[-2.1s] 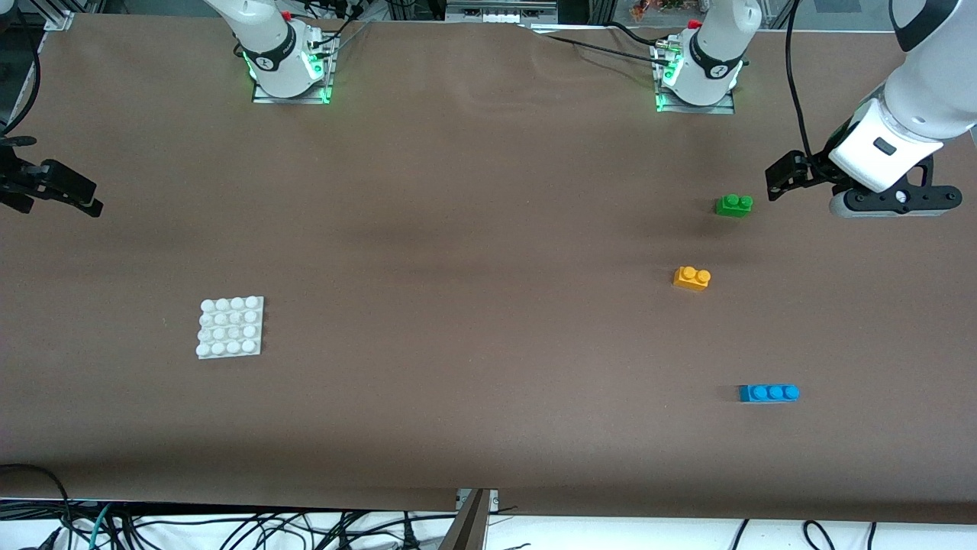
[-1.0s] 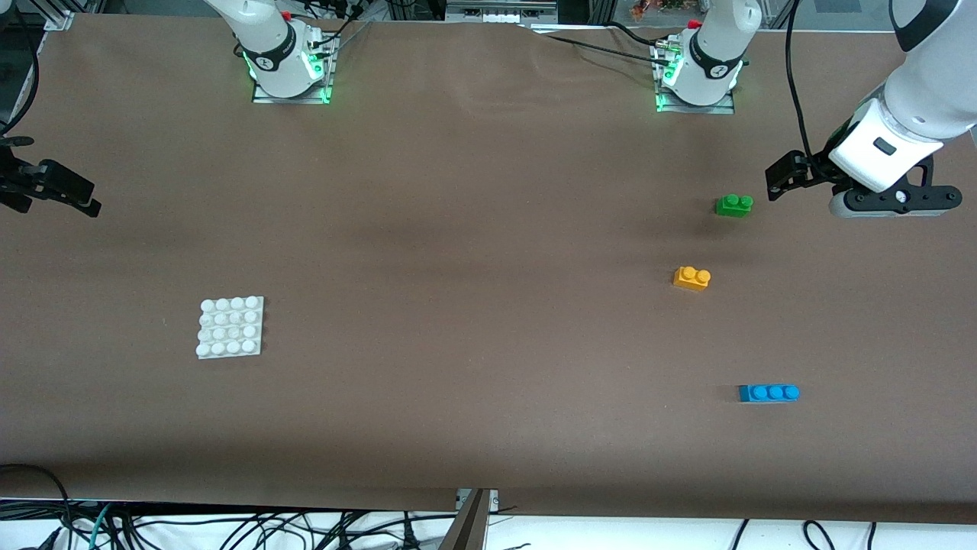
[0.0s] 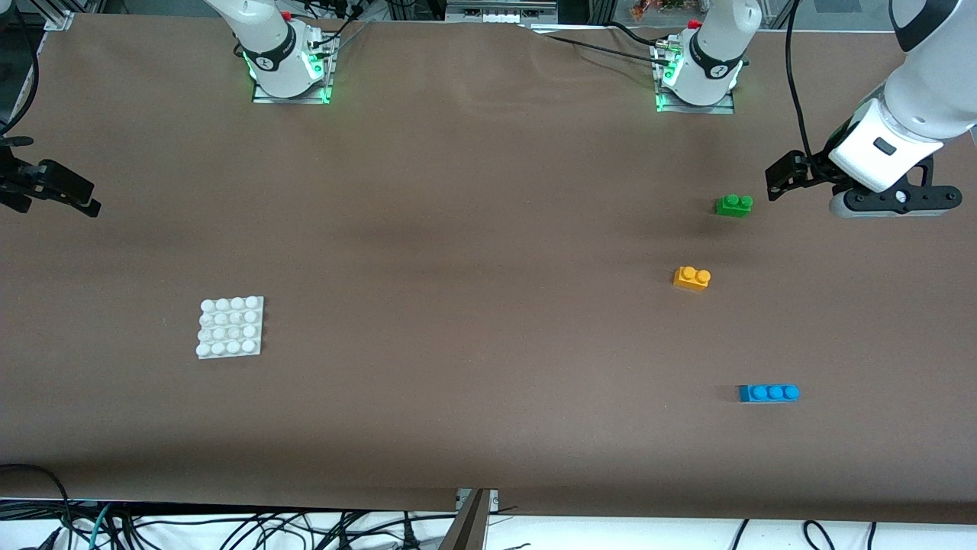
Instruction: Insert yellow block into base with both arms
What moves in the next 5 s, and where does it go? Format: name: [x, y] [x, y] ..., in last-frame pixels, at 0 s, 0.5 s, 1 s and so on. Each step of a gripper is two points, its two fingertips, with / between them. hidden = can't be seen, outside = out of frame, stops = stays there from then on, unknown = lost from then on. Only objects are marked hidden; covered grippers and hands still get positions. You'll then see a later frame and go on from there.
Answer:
robot's right gripper: [30, 207]/[94, 211] [30, 207]/[94, 211] [30, 207]/[93, 211] [30, 207]/[93, 211] [33, 207]/[96, 211] [85, 241]/[140, 245] [134, 292]/[183, 295] [168, 319]/[212, 321] [186, 330]/[228, 332] [193, 334]/[234, 335] [197, 332]/[239, 332]

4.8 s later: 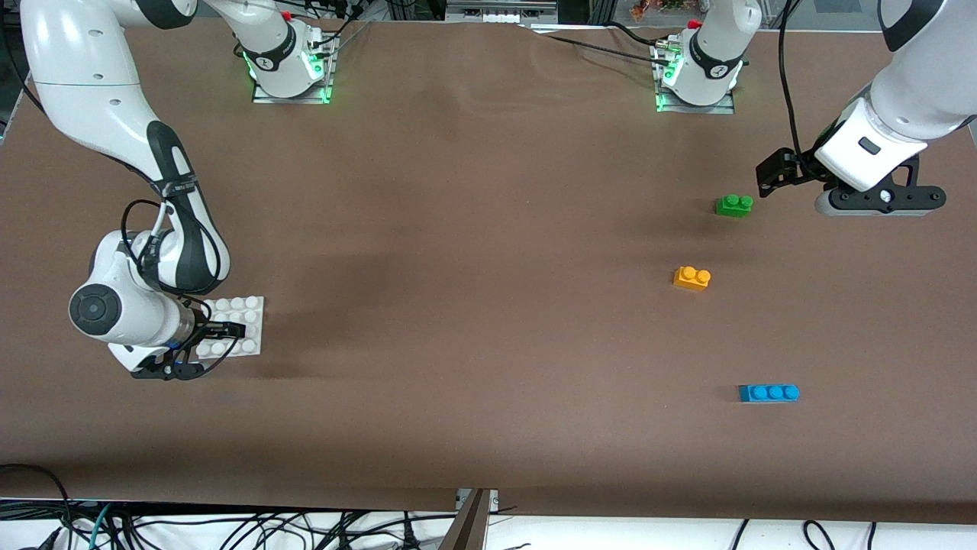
white studded base plate: [230, 327] [230, 327] [238, 327] [268, 327] [298, 327] [334, 324] [379, 315] [427, 306] [471, 293] [492, 282] [507, 275]
robot's right gripper: [196, 334]/[237, 334] [198, 333]/[240, 332] [200, 334]/[241, 332] [210, 337]/[251, 334] [267, 339]/[307, 339] [308, 333]/[348, 333] [356, 323]/[395, 325] [401, 313]/[440, 316] [452, 298]/[490, 302] [479, 286]/[517, 290] [486, 282]/[524, 286]

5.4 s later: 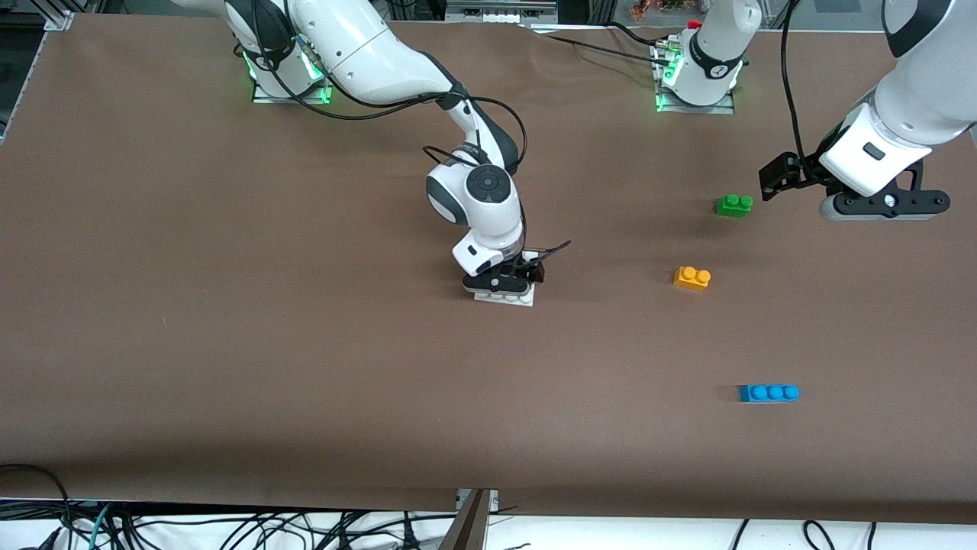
robot's left gripper: [766, 194]/[825, 193] [766, 194]/[825, 193] [765, 194]/[825, 194] [765, 194]/[824, 194] [765, 194]/[824, 194] [765, 194]/[824, 194] [743, 205]/[798, 208] [711, 252]/[758, 263] [688, 268]/[730, 281] [674, 270]/[712, 282] [669, 273]/[705, 284]
robot's right gripper: [489, 283]/[528, 287] [464, 295]/[509, 296] [343, 329]/[396, 330] [232, 330]/[290, 333] [89, 288]/[154, 293] [35, 248]/[101, 253] [5, 252]/[76, 248] outside/[64, 209] outside/[67, 193] [11, 193]/[78, 193] [19, 194]/[85, 194]

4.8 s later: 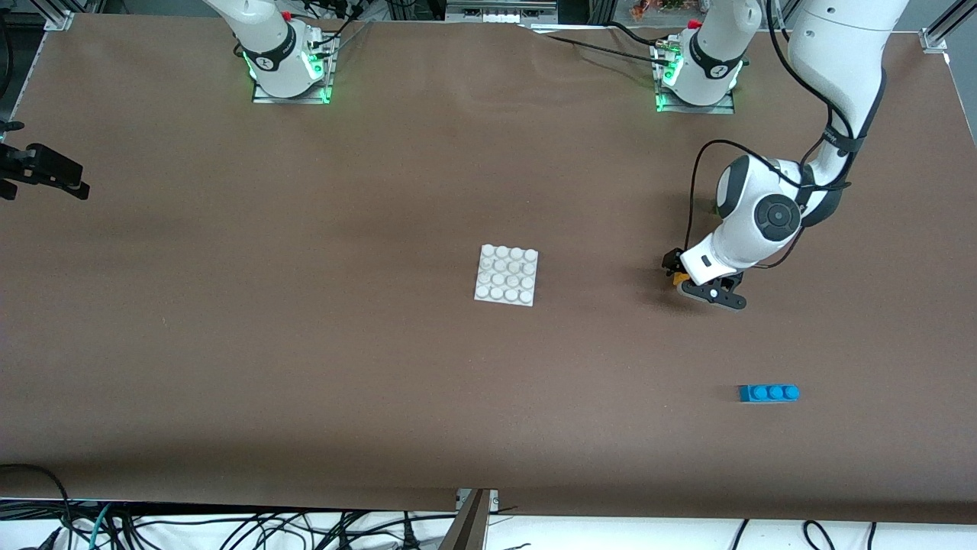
yellow block: [692, 278] [692, 278] [683, 280] hidden hidden [511, 266] stops
robot's left gripper: [670, 272]/[708, 284] [673, 277]/[700, 285] [677, 280]/[707, 288] [573, 274]/[605, 279] [516, 268]/[546, 271] [499, 262]/[528, 266] [494, 256]/[522, 261] [493, 262]/[521, 267] [488, 262]/[525, 268] [487, 256]/[530, 261] [585, 242]/[638, 237]

